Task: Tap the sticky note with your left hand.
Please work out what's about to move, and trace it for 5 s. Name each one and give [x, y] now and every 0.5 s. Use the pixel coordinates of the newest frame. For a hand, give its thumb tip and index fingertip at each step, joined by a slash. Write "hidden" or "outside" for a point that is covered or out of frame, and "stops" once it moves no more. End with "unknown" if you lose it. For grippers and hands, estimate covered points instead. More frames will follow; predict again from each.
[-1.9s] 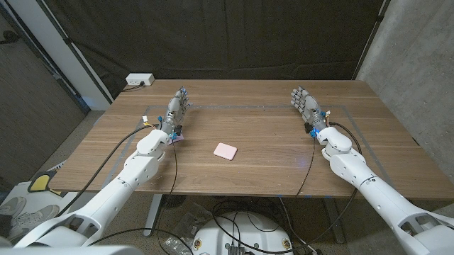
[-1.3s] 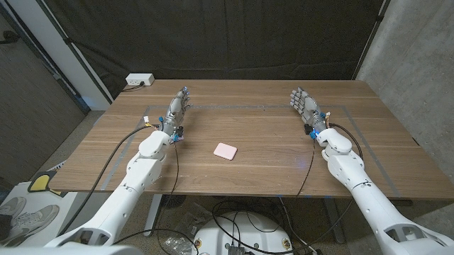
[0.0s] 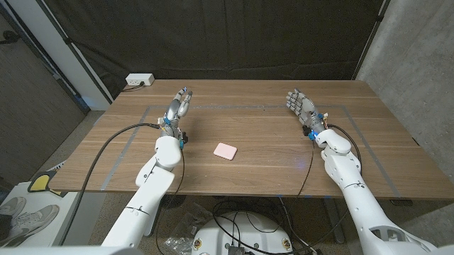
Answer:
left robot hand: [191, 92]/[186, 88] [192, 96]/[186, 93] [191, 103]/[183, 101] [191, 109]/[181, 108] [190, 115]/[180, 115] [189, 120]/[178, 122] [190, 123]/[178, 126] [190, 125]/[178, 130] stops

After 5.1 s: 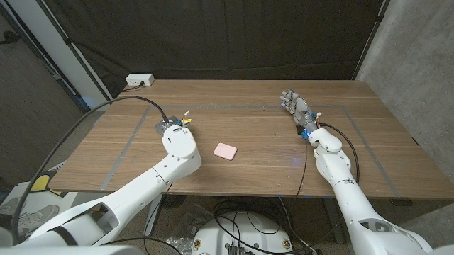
left robot hand: [189, 125]/[177, 132] [191, 122]/[178, 128] [194, 118]/[180, 124] [195, 116]/[180, 120] [192, 117]/[178, 122] [189, 118]/[176, 123] [188, 120]/[175, 126] [188, 120]/[176, 124] [191, 115]/[181, 118] [194, 110]/[186, 111] [194, 104]/[187, 103]

